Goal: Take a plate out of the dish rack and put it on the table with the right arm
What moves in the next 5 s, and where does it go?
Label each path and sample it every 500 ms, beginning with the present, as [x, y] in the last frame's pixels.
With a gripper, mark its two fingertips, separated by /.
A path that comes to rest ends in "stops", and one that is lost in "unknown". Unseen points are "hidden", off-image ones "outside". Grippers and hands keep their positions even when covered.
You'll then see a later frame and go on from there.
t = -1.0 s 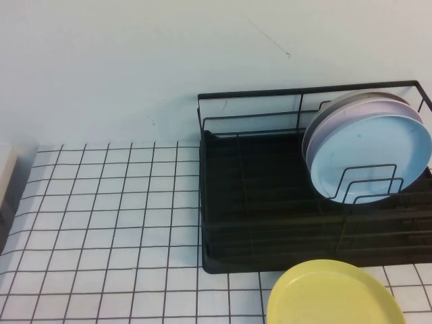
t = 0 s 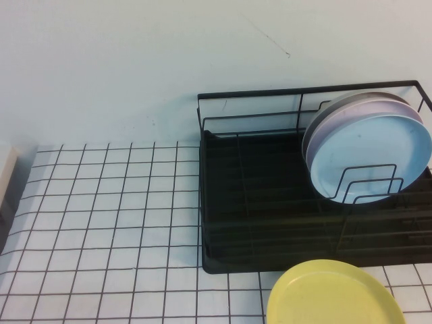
light blue plate: [371, 159] [371, 159] [371, 159] [371, 159] [371, 159] [371, 159] [371, 159] [371, 159] [365, 158] [401, 76] [379, 183]
robot gripper: outside outside outside outside outside [407, 137]/[431, 167] [402, 134]/[429, 163] [398, 136]/[424, 164] [398, 136]/[405, 142] outside outside

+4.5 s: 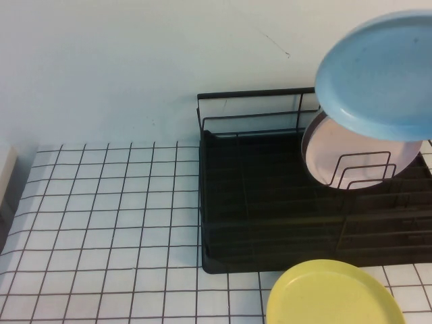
light blue plate: [401, 76] [379, 183] [358, 290] [346, 300] [337, 308] stops

